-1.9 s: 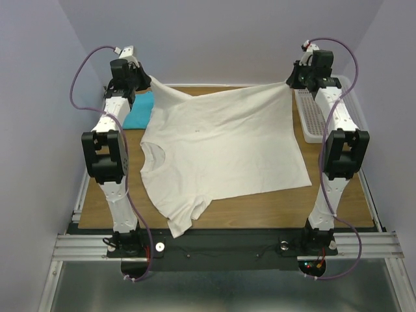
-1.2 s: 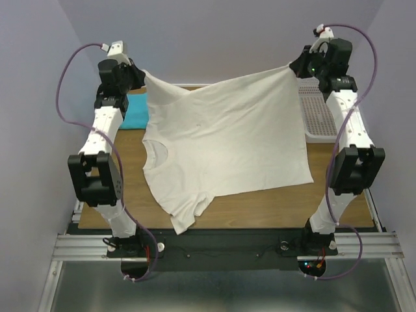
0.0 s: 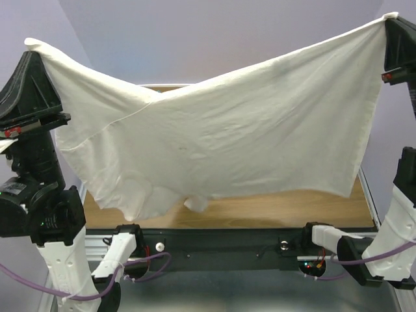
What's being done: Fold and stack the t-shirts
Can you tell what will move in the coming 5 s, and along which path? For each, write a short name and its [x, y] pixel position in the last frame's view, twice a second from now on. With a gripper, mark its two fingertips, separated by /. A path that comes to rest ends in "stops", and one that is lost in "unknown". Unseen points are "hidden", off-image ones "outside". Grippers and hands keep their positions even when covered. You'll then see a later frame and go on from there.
white t-shirt: [224, 133] [220, 158] [219, 165] stops
robot's left gripper: [35, 43]/[35, 43] [124, 71]/[124, 71] [152, 100]/[152, 100] [150, 90]/[150, 90] [148, 91]/[148, 91] [151, 94]/[151, 94] [152, 99]/[152, 99] [154, 105]/[154, 105] [152, 108]/[152, 108] [151, 110]/[151, 110] [153, 115]/[153, 115]
robot's right gripper: [399, 10]/[399, 10] [310, 64]/[310, 64] [281, 95]/[281, 95] [275, 86]/[275, 86] [272, 87]/[272, 87] [273, 89]/[273, 89] [275, 86]/[275, 86] [279, 91]/[279, 91] [279, 90]/[279, 90] [279, 87]/[279, 87] [277, 88]/[277, 88]

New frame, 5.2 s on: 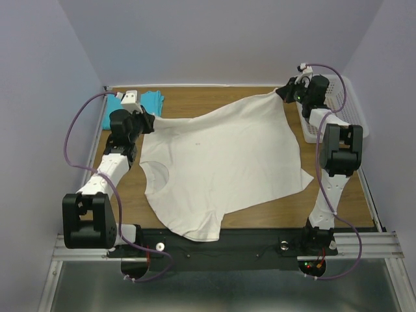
robot's left gripper: [153, 116]/[153, 116] [156, 120]/[156, 120] [155, 120]/[155, 120] [148, 106]/[148, 106] [144, 105]/[144, 105] [143, 102]/[143, 102] [146, 105]/[146, 105] [149, 106]/[149, 106] [151, 106]/[151, 106] [151, 112]/[151, 112] [151, 118]/[151, 118]

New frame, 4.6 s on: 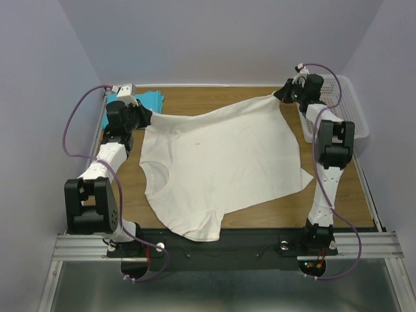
robot's left gripper: [151, 112]/[151, 112] [151, 120]/[151, 120] [153, 125]/[153, 125] [161, 130]/[161, 130] [162, 133]/[162, 133] [162, 134]/[162, 134] [162, 134]/[162, 134] [162, 137]/[162, 137] stops
robot's right gripper: [275, 94]/[275, 94] [275, 94]/[275, 94] [275, 97]/[275, 97] [275, 97]/[275, 97] [275, 97]/[275, 97] [275, 99]/[275, 99] [276, 97]/[276, 97] [276, 100]/[276, 100] [278, 98]/[278, 98] [278, 98]/[278, 98] [280, 102]/[280, 102]

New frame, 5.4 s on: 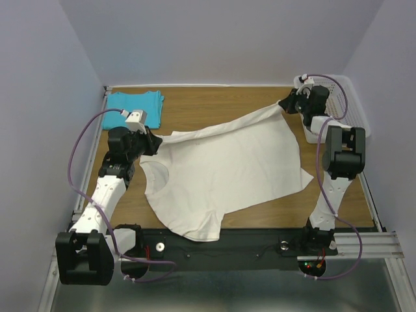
robot's left gripper: [161, 139]/[161, 139] [163, 140]/[163, 140] [165, 141]/[165, 141] [166, 142]/[166, 142] [167, 142]/[167, 142] [167, 142]/[167, 142] [167, 142]/[167, 142] [167, 142]/[167, 142] [168, 142]/[168, 142] [168, 142]/[168, 142] [172, 147]/[172, 147]
robot's right gripper: [280, 102]/[280, 102] [279, 105]/[282, 104] [276, 102]/[283, 101] [277, 95]/[283, 95] [273, 109]/[279, 108] [276, 112]/[277, 112] [277, 110]/[277, 110] [279, 112]/[279, 112] [282, 119]/[286, 118] [278, 121]/[282, 119] [275, 124]/[278, 123]

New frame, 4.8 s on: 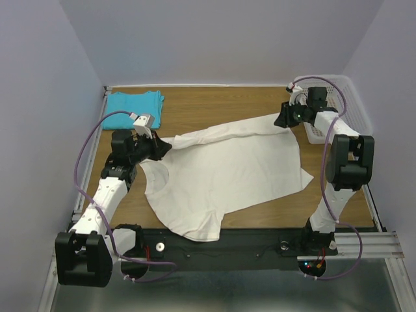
robot's left gripper: [171, 145]/[171, 145] [175, 153]/[175, 153] [173, 159]/[173, 159] [174, 160]/[174, 160] [175, 161]/[175, 161] [176, 162]/[176, 162] [168, 159]/[181, 158] [170, 142]/[184, 141] [176, 146]/[185, 145] [185, 146]/[185, 146] [196, 160]/[196, 160]
robot's right gripper: [275, 123]/[278, 122] [275, 126]/[278, 125] [275, 126]/[278, 126] [275, 129]/[278, 128] [275, 129]/[278, 128] [274, 129]/[278, 128] [275, 128]/[278, 128] [275, 133]/[279, 132] [277, 137]/[280, 136] stops

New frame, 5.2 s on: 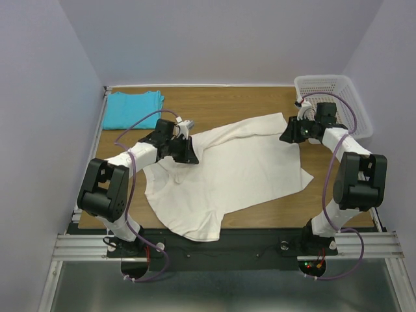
robot's left gripper: [198, 162]/[198, 162] [194, 162]/[202, 163] [176, 160]/[187, 161] [170, 173]/[180, 168] [174, 184]/[180, 176] [171, 184]/[178, 178] [172, 185]/[178, 180] [176, 180]/[179, 178] [179, 179]/[179, 179] stops
robot's right gripper: [280, 138]/[283, 137] [281, 138]/[284, 137] [279, 138]/[282, 137] [235, 150]/[237, 148] [206, 164]/[211, 163] [204, 163]/[209, 163] [201, 164]/[206, 164] [201, 165]/[205, 165] [203, 166]/[203, 166] [205, 161]/[205, 161] [212, 160]/[212, 160]

